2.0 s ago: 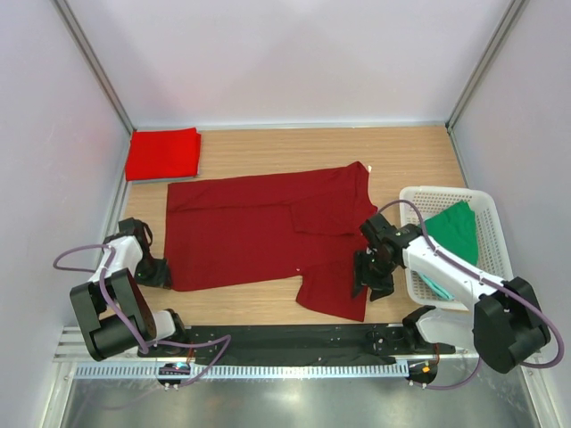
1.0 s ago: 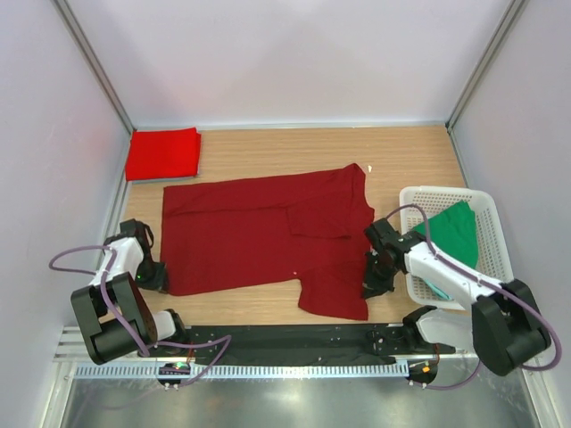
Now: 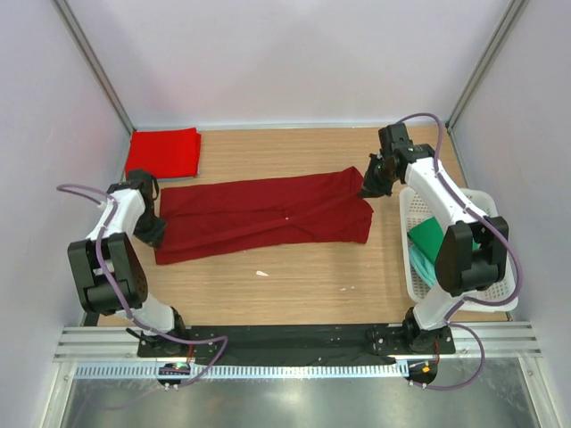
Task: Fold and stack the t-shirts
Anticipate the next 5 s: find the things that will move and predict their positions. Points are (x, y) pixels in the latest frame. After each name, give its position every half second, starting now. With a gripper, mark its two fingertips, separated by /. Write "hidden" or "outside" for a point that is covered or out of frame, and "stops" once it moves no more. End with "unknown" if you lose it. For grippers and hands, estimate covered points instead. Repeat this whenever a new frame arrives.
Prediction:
robot's left gripper: (157, 248)/(157, 248) (157, 226)/(157, 226) (159, 220)/(160, 220) (153, 198)/(163, 191) (198, 224)/(202, 221) (210, 234)/(212, 233) (210, 234)/(211, 233) (209, 234)/(210, 233) (210, 224)/(211, 223) (210, 230)/(211, 229) (210, 232)/(211, 232)
robot's right gripper: (362, 195)/(362, 195) (358, 187)/(358, 187) (356, 186)/(356, 186) (345, 170)/(358, 176) (324, 204)/(336, 208) (294, 214)/(295, 214) (293, 212)/(294, 212) (284, 185)/(285, 185) (285, 201)/(288, 201) (280, 209)/(281, 209) (281, 197)/(282, 198)

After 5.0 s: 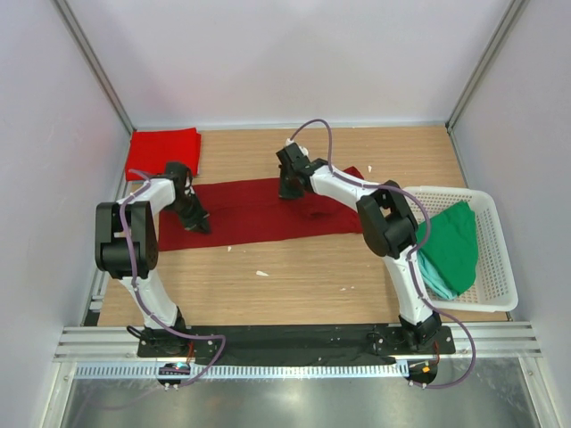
dark red t-shirt: (264, 210) (264, 210) (264, 210) (264, 209) (264, 209) (269, 210) (293, 221) (301, 224) (301, 224) (304, 222) (306, 220)
robot's left gripper: (210, 232)/(211, 232) (210, 212)/(211, 211) (209, 214)/(211, 212) (196, 188)/(204, 183) (207, 218)/(214, 215) (219, 233)/(224, 231) (290, 262)/(296, 261) (304, 226)/(310, 224) (281, 248)/(289, 246) (288, 272)/(296, 270) (291, 254)/(301, 251)
robot's right gripper: (281, 197)/(282, 197) (287, 195)/(294, 196) (328, 187)/(343, 194) (313, 192)/(333, 207) (312, 195)/(331, 210) (313, 189)/(334, 201) (317, 162)/(339, 166) (329, 155)/(352, 161) (304, 183)/(328, 187) (298, 185)/(321, 185) (301, 180)/(328, 178)

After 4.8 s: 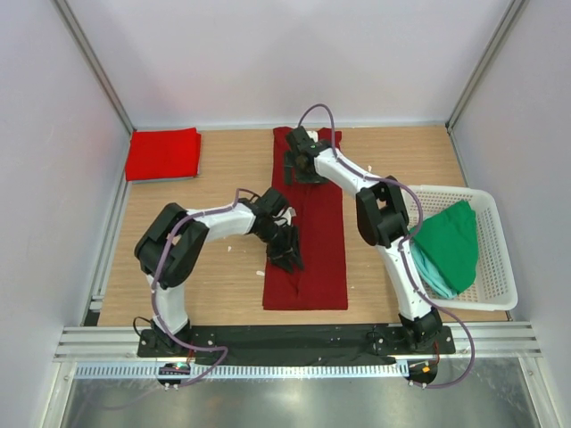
dark red t-shirt: (306, 220) (306, 220) (306, 220) (306, 220) (306, 220) (305, 225) (306, 204) (307, 190) stops
robot's left gripper: (295, 270)/(303, 267) (269, 270)/(279, 267) (256, 299)/(267, 295) (262, 300)/(270, 297) (266, 302)/(266, 302) (262, 306)/(262, 306) (275, 241)/(275, 241) (275, 187)/(275, 187) (277, 186)/(277, 186) (259, 177)/(264, 174) (271, 186)/(278, 183)
robot's right gripper: (293, 182)/(319, 181) (325, 203)/(351, 203) (340, 290)/(357, 295) (340, 298)/(352, 303) (341, 302)/(345, 304) (344, 311)/(344, 311) (339, 251)/(339, 251) (337, 192)/(337, 192) (337, 192)/(337, 192) (347, 180)/(359, 186) (330, 185)/(344, 190)

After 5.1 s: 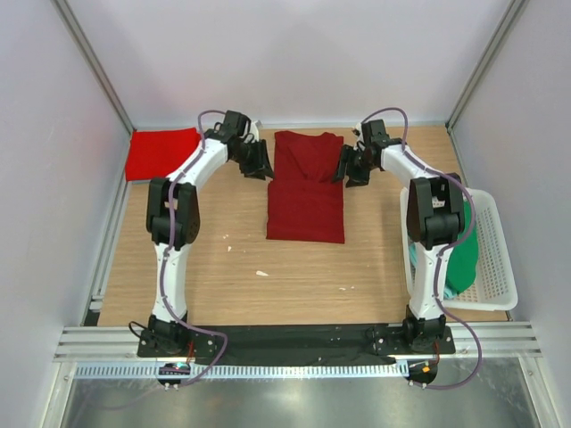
dark red t-shirt: (306, 187) (306, 187) (306, 187) (306, 187) (306, 185) (306, 185) (306, 185) (301, 205) (297, 220) stops
robot's left gripper: (268, 178)/(275, 176) (269, 190)/(275, 188) (274, 189)/(276, 188) (276, 182)/(276, 182) (278, 166)/(278, 166) (265, 173)/(271, 172) (290, 204)/(292, 203) (281, 232)/(282, 231) (275, 261)/(279, 260) (289, 223)/(291, 222) (281, 224)/(282, 223)
robot's right gripper: (332, 181)/(346, 185) (330, 185)/(340, 187) (330, 184)/(338, 185) (338, 182)/(338, 182) (340, 173)/(340, 173) (344, 169)/(354, 170) (324, 212)/(327, 213) (324, 236)/(325, 236) (328, 251)/(334, 253) (305, 219)/(305, 219) (314, 214)/(315, 215)

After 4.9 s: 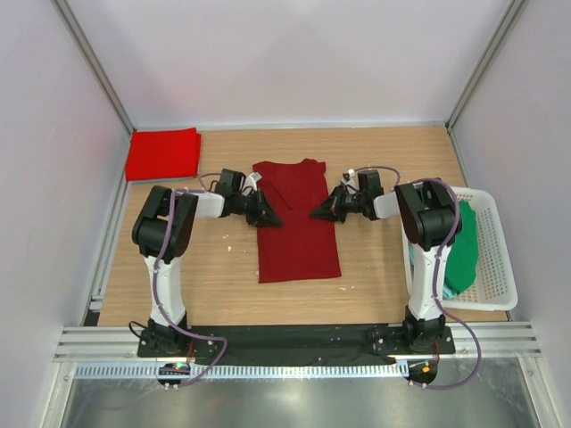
robot's left gripper: (281, 224)/(282, 223) (277, 221)/(279, 220) (275, 239)/(276, 238) (271, 261)/(272, 260) (279, 263)/(281, 262) (270, 285)/(271, 284) (262, 282)/(269, 277) (246, 288)/(251, 281) stops
robot's right gripper: (312, 216)/(312, 216) (330, 211)/(330, 211) (286, 240)/(287, 241) (301, 269)/(301, 269) (305, 276)/(306, 277) (305, 292)/(306, 292) (336, 284)/(343, 288) (334, 283)/(345, 292) (329, 279)/(336, 287) (326, 279)/(332, 285) (330, 282)/(330, 283)

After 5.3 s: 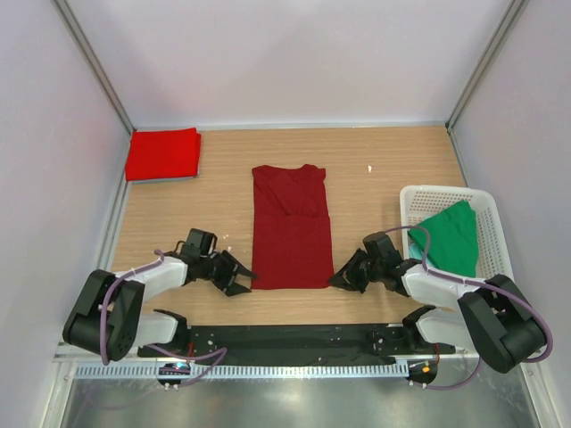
dark red t-shirt: (291, 227) (291, 227) (291, 228) (290, 232) (289, 240) (287, 228) (287, 223) (288, 218) stops
robot's left gripper: (251, 289)/(256, 277) (253, 287)/(255, 281) (253, 280)/(253, 280) (250, 283)/(250, 283) (243, 292)/(243, 292) (242, 232)/(242, 232) (255, 195)/(255, 195) (255, 183)/(255, 183) (246, 171)/(254, 166) (252, 180)/(259, 178) (255, 185)/(261, 183)
robot's right gripper: (330, 282)/(330, 283) (330, 282)/(331, 282) (329, 281)/(329, 282) (328, 284)/(329, 285) (325, 305)/(326, 305) (323, 240)/(324, 240) (325, 206)/(326, 207) (325, 193)/(325, 194) (335, 162)/(348, 173) (319, 187)/(332, 191) (322, 192)/(332, 193)

